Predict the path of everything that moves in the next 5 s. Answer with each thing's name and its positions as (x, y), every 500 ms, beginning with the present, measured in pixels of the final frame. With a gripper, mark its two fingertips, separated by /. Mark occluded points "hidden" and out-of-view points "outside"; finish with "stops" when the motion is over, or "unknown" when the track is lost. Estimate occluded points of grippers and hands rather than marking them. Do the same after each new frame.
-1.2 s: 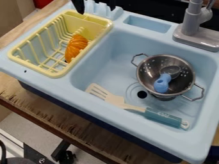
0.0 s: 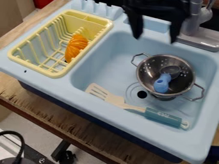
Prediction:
blue-handled gray spoon: (167, 78) (167, 78) (167, 78) (167, 78) (166, 78) (163, 78) (162, 77) (163, 63) (136, 42) (104, 29) (80, 27)
black robot gripper: (137, 39)/(172, 43) (146, 61)/(181, 70) (142, 70)/(175, 80) (143, 73)/(177, 81) (142, 78)/(175, 86) (147, 80)/(170, 86) (153, 82)/(168, 87) (154, 68)/(170, 72) (128, 44)/(144, 50) (96, 30)/(110, 37) (72, 30)/(85, 36)

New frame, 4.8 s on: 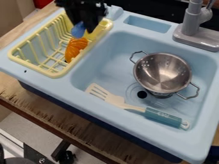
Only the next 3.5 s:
blue-handled gray spoon: (85, 25) (75, 29) (76, 26) (80, 27) (84, 36) stops
black robot gripper: (77, 28)/(90, 33) (66, 31)/(79, 38) (67, 29)/(81, 35) (70, 29)/(86, 35) (71, 33)/(94, 35) (72, 33)/(98, 36) (81, 30)/(107, 38) (88, 33)/(113, 44)

